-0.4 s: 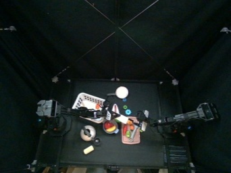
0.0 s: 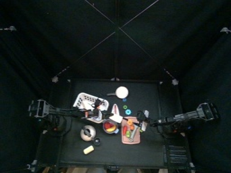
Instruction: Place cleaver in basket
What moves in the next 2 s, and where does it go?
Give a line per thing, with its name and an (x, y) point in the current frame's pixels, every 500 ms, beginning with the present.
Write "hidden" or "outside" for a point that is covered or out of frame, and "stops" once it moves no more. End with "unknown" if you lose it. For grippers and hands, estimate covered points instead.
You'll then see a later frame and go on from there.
toy cleaver with black handle: (118, 118) (96, 109) (92, 106) (90, 109) (89, 112)
robot's left gripper: (108, 113) (90, 107) (86, 105) stops

